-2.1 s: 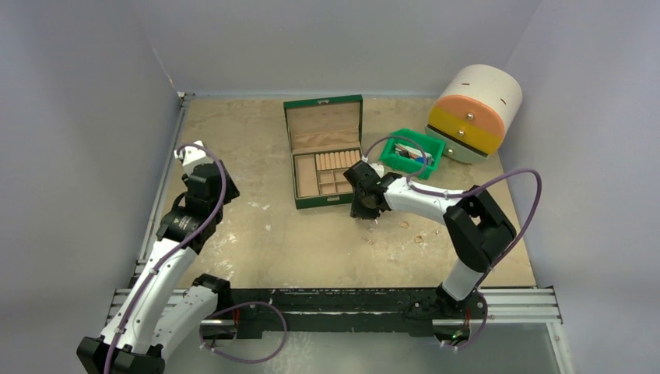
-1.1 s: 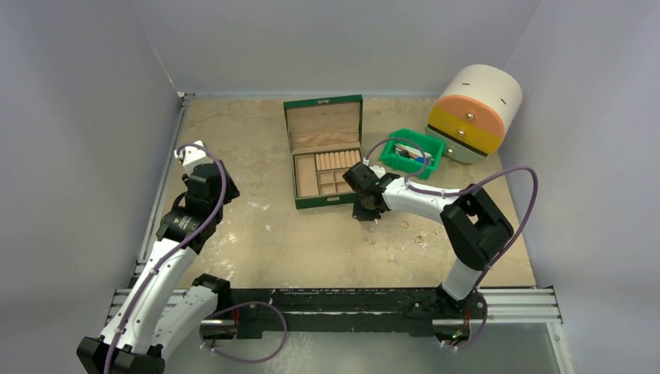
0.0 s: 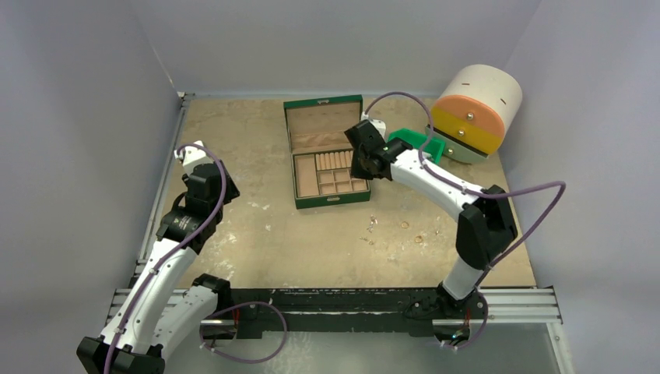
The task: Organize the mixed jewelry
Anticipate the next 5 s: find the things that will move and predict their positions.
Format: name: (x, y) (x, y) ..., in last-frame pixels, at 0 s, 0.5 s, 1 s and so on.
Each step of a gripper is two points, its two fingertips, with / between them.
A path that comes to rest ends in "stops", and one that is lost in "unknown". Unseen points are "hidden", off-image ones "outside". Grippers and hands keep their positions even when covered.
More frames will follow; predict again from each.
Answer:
robot's right gripper: (358, 174)/(358, 174) (355, 173)/(355, 173) (359, 170)/(359, 170) (357, 169)/(360, 169) (373, 166)/(379, 167) (418, 193)/(424, 195) (437, 219)/(444, 225) (440, 221)/(445, 228) (440, 223)/(445, 229) (439, 229)/(443, 235) (438, 228)/(441, 233)

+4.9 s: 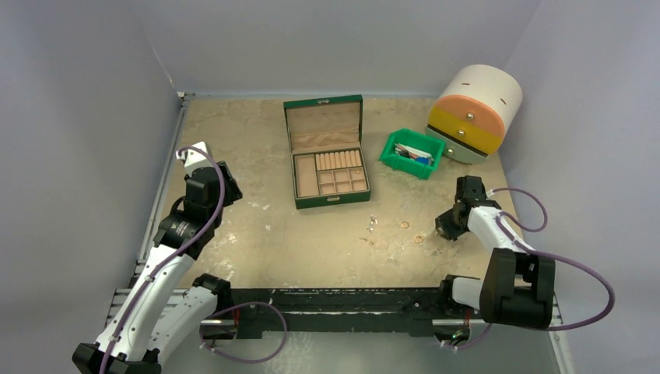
small gold earring: (437, 232) (436, 232) (435, 232) (435, 232) (435, 232) (435, 232) (435, 233) (435, 233) (432, 224) (403, 192) (374, 176)
robot's right gripper: (438, 228)/(442, 233) (438, 228)/(439, 229) (438, 228)/(438, 228) (440, 219)/(443, 222) (441, 222)/(446, 227) (435, 231)/(440, 235) (436, 232)/(438, 234) (437, 232)/(437, 232) (433, 222)/(433, 222) (404, 189)/(404, 189) (375, 173)/(375, 173)

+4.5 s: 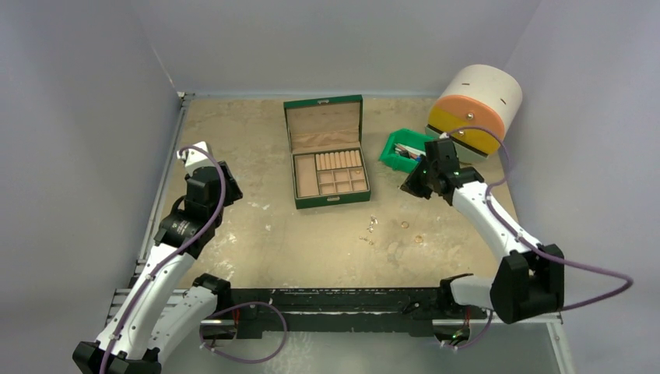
small gold earring: (401, 190) (372, 176) (359, 175) stops
silver earring: (373, 220) (373, 220) (373, 220) (373, 220) (373, 220) (373, 220) (373, 220) (373, 220) (373, 220) (373, 220) (368, 205)
robot's right gripper: (402, 187)/(402, 187) (374, 172)/(374, 172) (361, 172)/(361, 172) (357, 172)/(357, 172) (356, 173)/(357, 173) (358, 173)/(361, 174) (374, 187)/(378, 188) (380, 210)/(384, 211) (372, 215)/(377, 216) (372, 214)/(373, 214) (374, 207)/(375, 207)

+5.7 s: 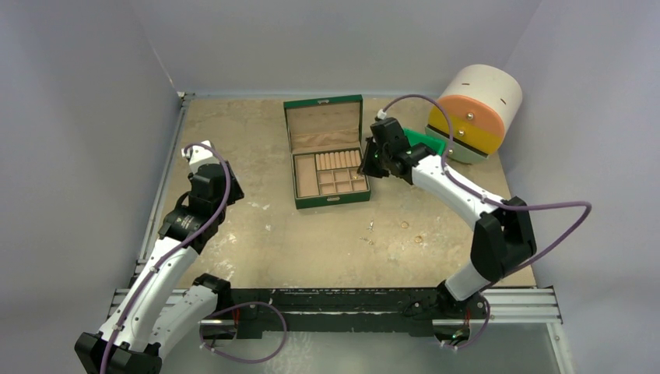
silver earring: (359, 177) (352, 176) (346, 176) stops
robot's right gripper: (359, 171)/(360, 172) (344, 167)/(345, 168) (343, 171)/(345, 171) (343, 169)/(347, 170) (346, 169)/(349, 169) (345, 173)/(346, 173) (346, 172)/(349, 172) (361, 184)/(366, 186) (370, 208)/(376, 209) stops

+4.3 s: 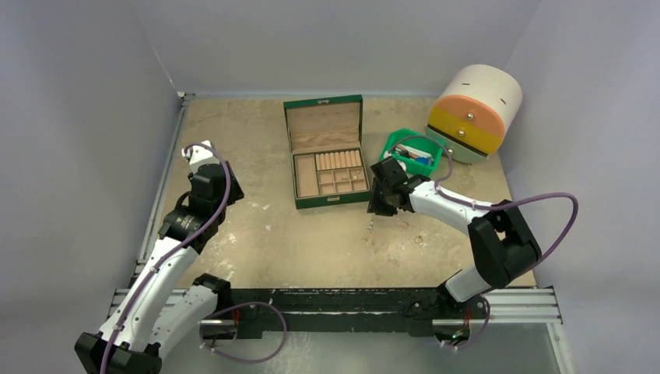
silver earring: (370, 227) (370, 227) (370, 227) (370, 227) (369, 220) (366, 201) (357, 177) (347, 170) (341, 173) stops
robot's right gripper: (369, 211)/(375, 212) (370, 212)/(375, 213) (371, 214)/(375, 215) (373, 216)/(373, 216) (374, 213)/(374, 213) (369, 194)/(369, 194) (357, 164)/(357, 164) (346, 161)/(346, 161) (340, 164)/(340, 164) (341, 167)/(345, 168) (349, 172)/(353, 173)

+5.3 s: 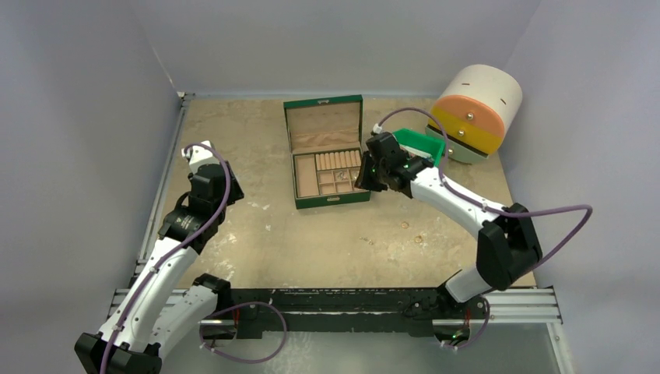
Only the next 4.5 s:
tiny gold stud: (371, 243) (371, 243) (371, 243) (371, 243) (371, 243) (371, 243) (371, 244) (356, 223) (340, 201) (325, 181)
robot's right gripper: (356, 185)/(360, 186) (370, 222)/(374, 223) (370, 232)/(374, 233) (367, 238)/(372, 238) (368, 240)/(372, 240) (368, 241)/(369, 241) (371, 241)/(371, 241) (362, 214)/(362, 214) (341, 187)/(341, 187) (326, 178)/(326, 178)

